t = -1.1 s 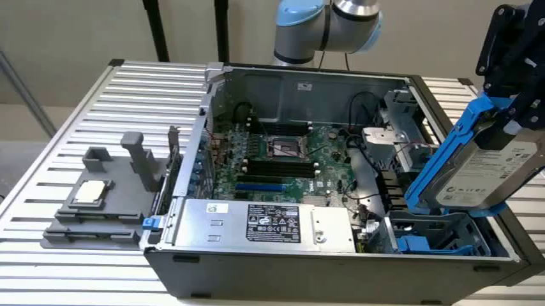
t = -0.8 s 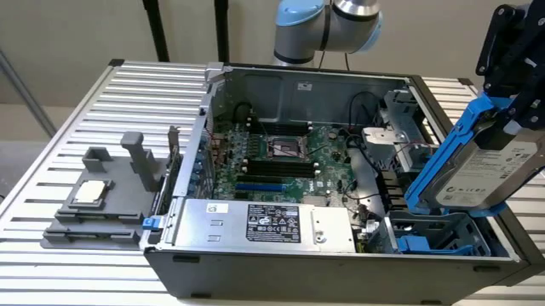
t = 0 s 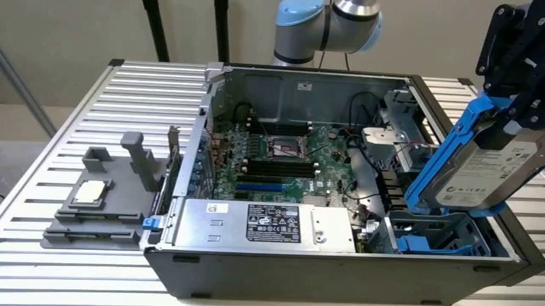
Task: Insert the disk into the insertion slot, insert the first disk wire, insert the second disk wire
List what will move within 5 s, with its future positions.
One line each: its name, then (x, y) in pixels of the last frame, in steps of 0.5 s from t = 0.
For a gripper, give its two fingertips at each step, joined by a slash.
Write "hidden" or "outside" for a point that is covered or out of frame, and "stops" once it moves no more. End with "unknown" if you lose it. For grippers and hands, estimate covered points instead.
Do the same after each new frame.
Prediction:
hard disk in blue caddy: (483, 159) (480, 163) (477, 168) (474, 172) (471, 177) (469, 180) (467, 183) (466, 186) (465, 188) stops
gripper: (478, 126)/(490, 142) (478, 129)/(491, 145) (476, 138)/(488, 155) (470, 143)/(483, 160) (467, 147)/(479, 165) (465, 150)/(477, 168) (465, 155)/(476, 173) (464, 157)/(475, 175) (463, 159)/(474, 177) stops

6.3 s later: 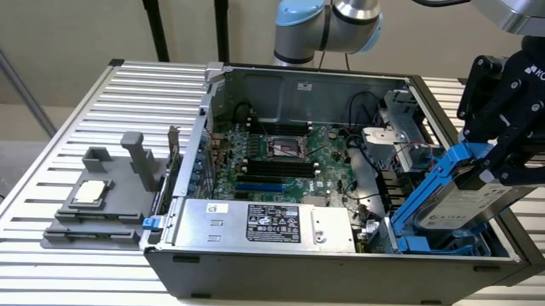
hard disk in blue caddy: (462, 192) (460, 194) (458, 196) (457, 197) (455, 197) (453, 197) (449, 201) (440, 212) (431, 223) (422, 234) (415, 243)
gripper: (460, 164)/(471, 182) (458, 165)/(469, 184) (456, 168)/(466, 186) (454, 170)/(464, 188) (453, 169)/(463, 187) (450, 167)/(460, 184) stops

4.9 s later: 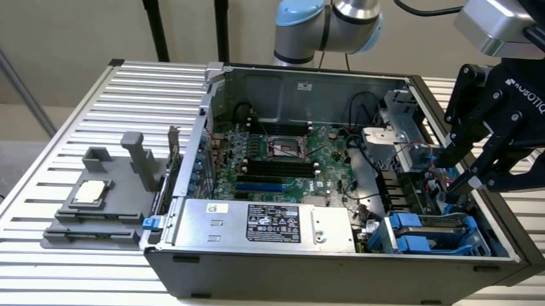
gripper: (448, 164)/(461, 188) (448, 164)/(461, 188) (453, 165)/(467, 188) (468, 168)/(483, 191) (473, 173)/(487, 196) (475, 178)/(490, 201) (485, 183)/(500, 205) (481, 187)/(495, 210) (472, 192)/(485, 214) (460, 189)/(472, 210) (451, 186)/(462, 206)

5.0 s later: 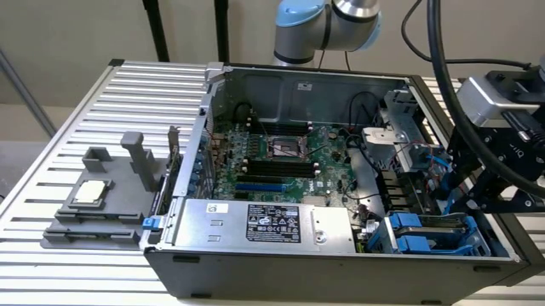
gripper: (451, 186)/(462, 206) (443, 184)/(457, 209) (444, 189)/(458, 215) (453, 196)/(468, 223) (460, 198)/(476, 225) (464, 199)/(479, 226) (462, 198)/(478, 225) (461, 198)/(476, 223) (462, 200)/(474, 220) (464, 204)/(472, 218) (466, 206)/(471, 215)

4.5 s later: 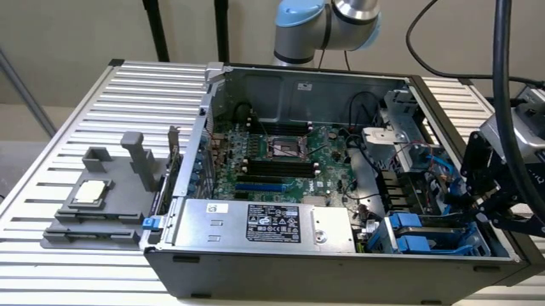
gripper: (464, 204)/(472, 218) (466, 206)/(471, 215) (467, 208)/(470, 213) (467, 208)/(470, 213) (465, 205)/(471, 216) (466, 204)/(472, 214) (466, 204)/(472, 214) (466, 204)/(473, 214) (467, 204)/(473, 214) (468, 207)/(471, 211) (458, 208)/(461, 213)

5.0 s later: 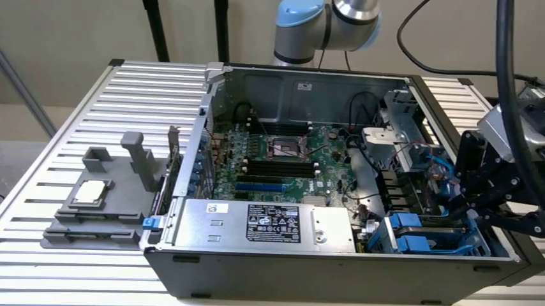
gripper: (458, 208)/(461, 213) (445, 212)/(448, 216) stops

